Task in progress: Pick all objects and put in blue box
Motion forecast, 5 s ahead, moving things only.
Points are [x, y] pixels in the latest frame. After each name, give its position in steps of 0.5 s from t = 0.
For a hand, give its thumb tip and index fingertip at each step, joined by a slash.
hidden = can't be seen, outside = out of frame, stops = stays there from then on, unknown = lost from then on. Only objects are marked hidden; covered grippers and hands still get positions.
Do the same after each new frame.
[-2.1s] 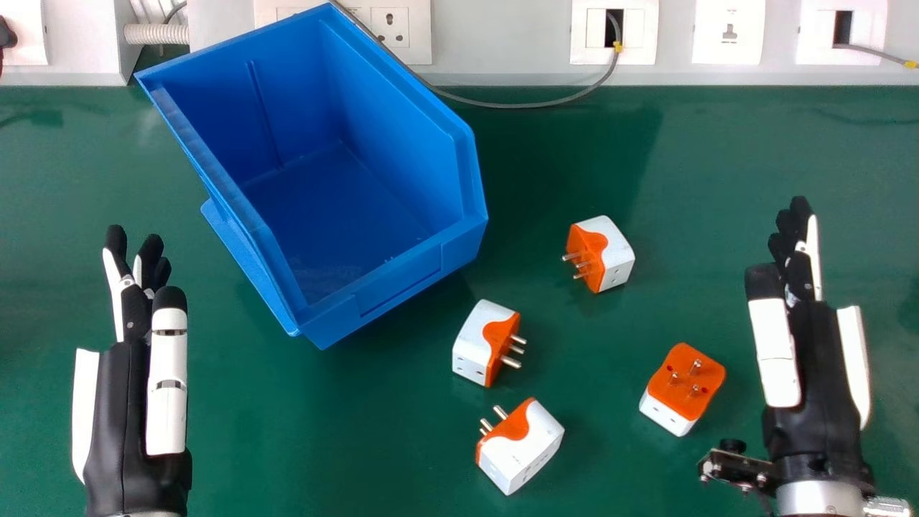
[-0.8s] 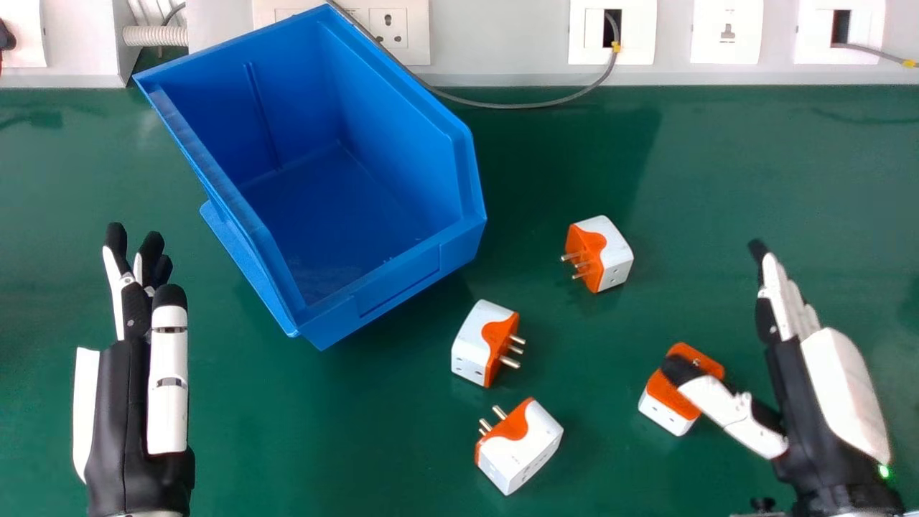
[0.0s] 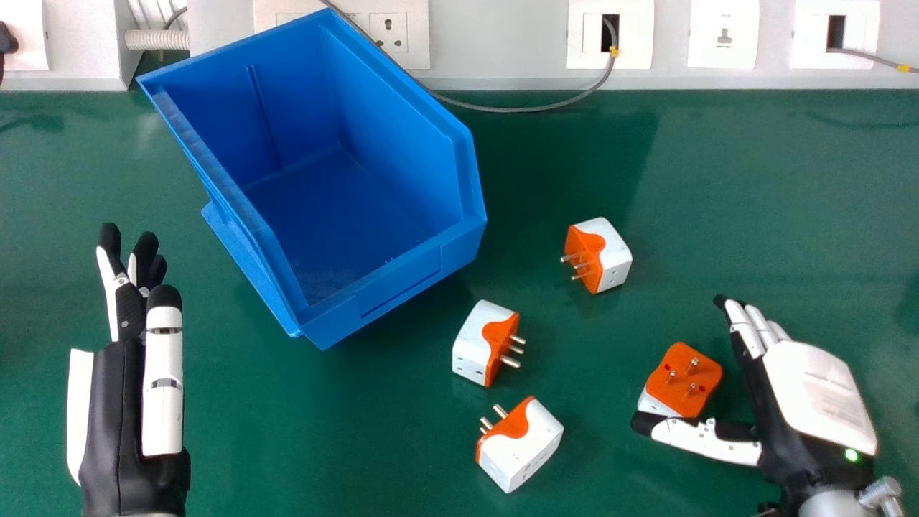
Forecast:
white and orange plug adapter: [681, 386] [678, 378] [676, 375] [682, 375] [692, 376] [718, 371] [707, 334] [633, 257] [475, 228] [368, 152] [343, 150]
left robot hand: [164, 293]/[109, 230] [164, 293]/[106, 230] [171, 290]/[102, 227] [174, 289]/[103, 227] [171, 293]/[102, 231] [174, 293]/[104, 231] [178, 294]/[107, 230] [184, 290]/[113, 227] [182, 286]/[112, 224] [185, 282]/[116, 218] [187, 276]/[119, 211]
right robot hand: [638, 422]/[719, 300] [642, 418]/[709, 302] [642, 425]/[694, 312] [646, 422]/[666, 337] [657, 424]/[675, 340] [680, 414]/[702, 333] [666, 388]/[690, 291] [596, 323]/[609, 204] [449, 297]/[441, 182] [345, 218]/[332, 112] [329, 206]/[304, 116]

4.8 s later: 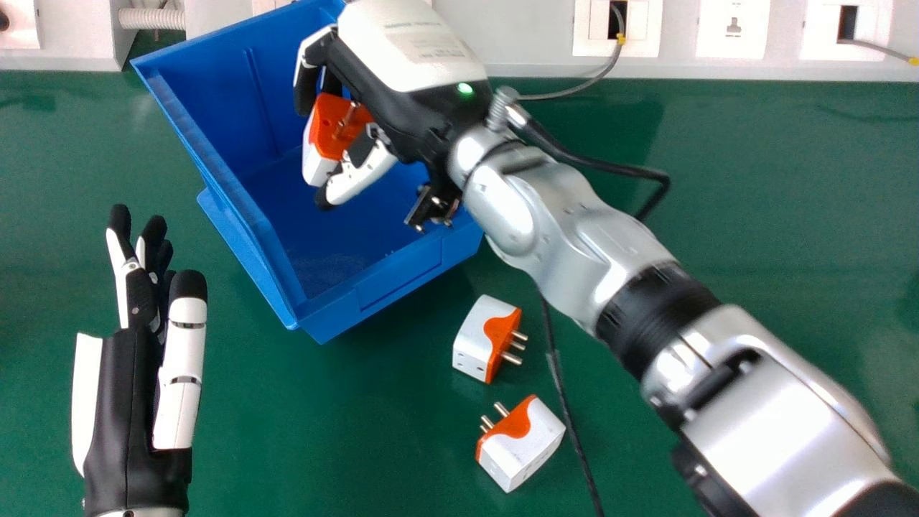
white and orange plug adapter: [339, 142] [349, 162] [356, 184] [361, 194] [352, 200] [299, 180] [299, 174] [299, 177] stops
left robot hand: [188, 277]/[119, 211] [186, 274]/[118, 210] [185, 276]/[113, 213] [189, 283]/[106, 219] [192, 277]/[106, 213] [196, 269]/[110, 204] [191, 258]/[109, 192] [195, 261]/[116, 198] [211, 272]/[133, 208] [211, 284]/[137, 223] [207, 282]/[133, 222]
right robot hand: [322, 198]/[302, 108] [340, 219]/[308, 127] [353, 240]/[314, 149] [356, 248]/[321, 162] [344, 256]/[323, 165] [318, 244]/[298, 111] [334, 224]/[312, 101] [395, 275]/[399, 122] [476, 393]/[516, 225] [507, 492]/[567, 325] [500, 506]/[552, 362]

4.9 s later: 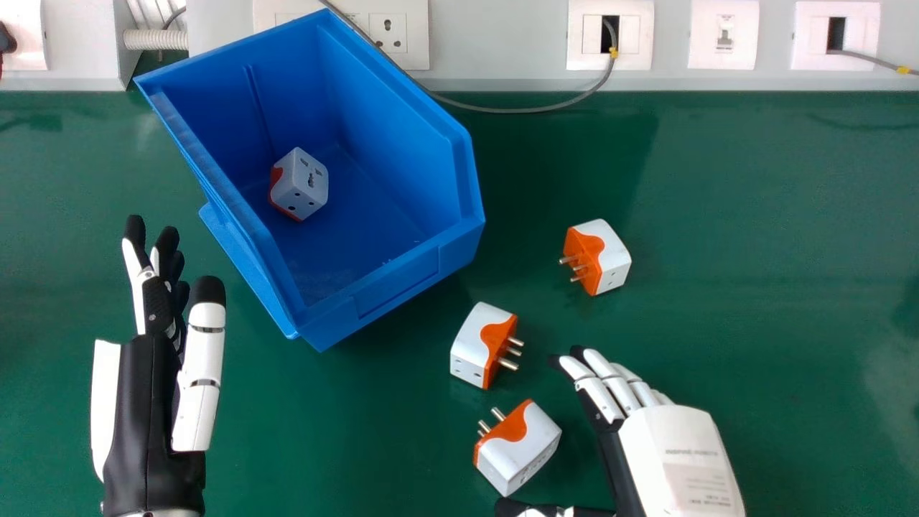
white and orange plug adapter: [518, 445] [515, 443] [512, 440] [509, 437] [506, 438] [508, 439] [531, 432] [533, 360] [399, 198] [312, 131] [329, 145]
left robot hand: [208, 283]/[134, 223] [204, 280]/[130, 218] [200, 278]/[126, 213] [193, 274]/[120, 210] [188, 267]/[115, 203] [191, 263]/[117, 197] [193, 262]/[119, 196] [200, 266]/[124, 203] [198, 267]/[121, 205] [189, 267]/[115, 203] [191, 270]/[115, 206]
right robot hand: [501, 507]/[554, 362] [495, 501]/[545, 363] [488, 495]/[536, 363] [481, 491]/[518, 363] [481, 492]/[505, 384] [483, 493]/[505, 397] [502, 491]/[526, 388] [503, 429]/[520, 316] [375, 277]/[382, 148] [306, 198]/[299, 86] [331, 210]/[314, 101]

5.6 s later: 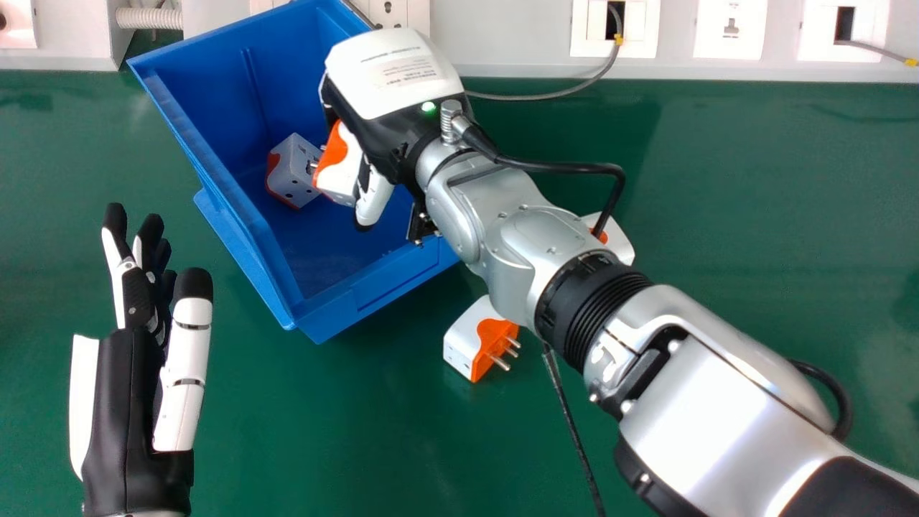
white and orange plug adapter: [299, 172] [260, 171] [267, 171] stops
white and orange plug adapter: [349, 162] [330, 144] [322, 152] stops
left robot hand: [194, 274]/[115, 210] [194, 267]/[112, 201] [200, 254]/[118, 188] [204, 252]/[125, 187] [209, 250]/[133, 185] [212, 248]/[138, 183] [210, 246]/[133, 180] [209, 247]/[130, 181] [207, 248]/[127, 182] [204, 246]/[123, 181] [190, 248]/[111, 184]
right robot hand: [360, 224]/[332, 118] [303, 215]/[284, 53] [290, 185]/[279, 14] [422, 225]/[423, 61] [554, 264]/[568, 108] [655, 298]/[679, 149] [636, 311]/[654, 168] [637, 306]/[635, 168] [642, 297]/[618, 163] [623, 293]/[587, 165] [614, 298]/[576, 176]

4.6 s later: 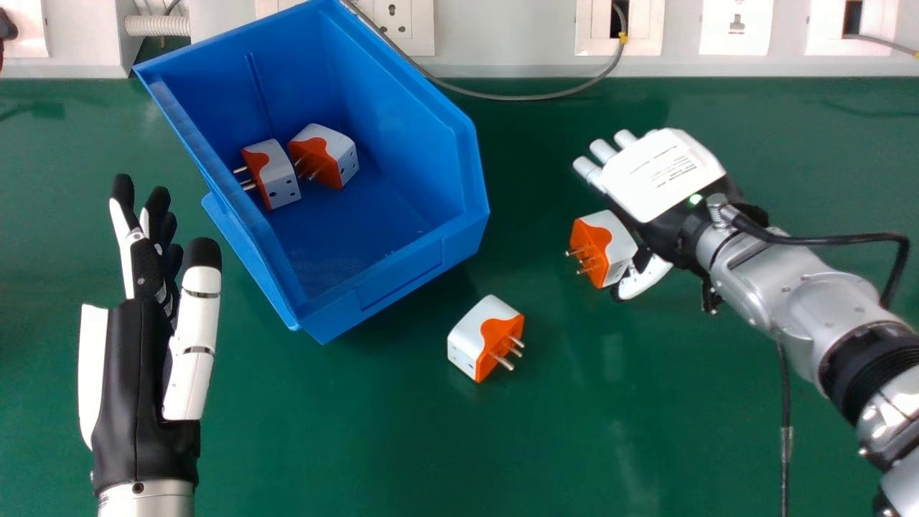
white and orange plug adapter: [599, 250] [599, 250] [599, 250] [599, 250] [603, 257] [602, 263] [580, 250] [564, 243] [482, 263] [355, 204] [320, 167]
left robot hand: [202, 246]/[122, 181] [187, 248]/[108, 185] [188, 254]/[105, 188] [178, 254]/[97, 187] [172, 258]/[85, 192] [171, 260]/[80, 193] [175, 251]/[83, 182] [185, 248]/[101, 182] [188, 257]/[106, 192] [195, 256]/[111, 190] [200, 266]/[115, 197]
right robot hand: [616, 293]/[579, 167] [613, 299]/[576, 178] [622, 302]/[583, 194] [617, 296]/[578, 200] [616, 298]/[578, 209] [619, 301]/[580, 218] [599, 290]/[563, 205] [572, 292]/[546, 195] [492, 317]/[459, 207] [370, 257]/[326, 152] [347, 213]/[293, 113]

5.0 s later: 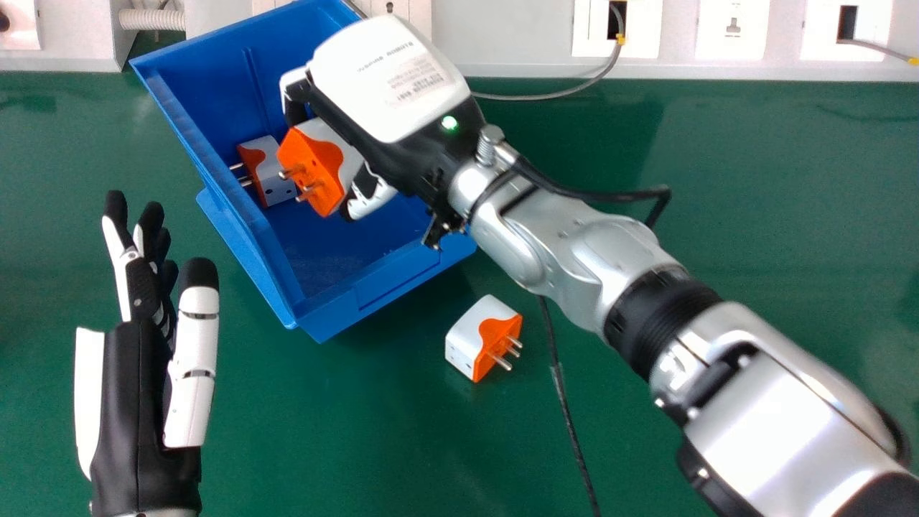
white and orange plug adapter: [320, 167] [307, 178] [319, 181] [345, 241] stops
right robot hand: [347, 213]/[293, 113] [337, 223]/[279, 126] [350, 220]/[290, 132] [324, 234]/[247, 68] [346, 223]/[287, 46] [425, 340]/[429, 149] [465, 418]/[507, 266] [457, 408]/[491, 266] [449, 398]/[475, 266] [442, 389]/[457, 273] [439, 385]/[444, 284]

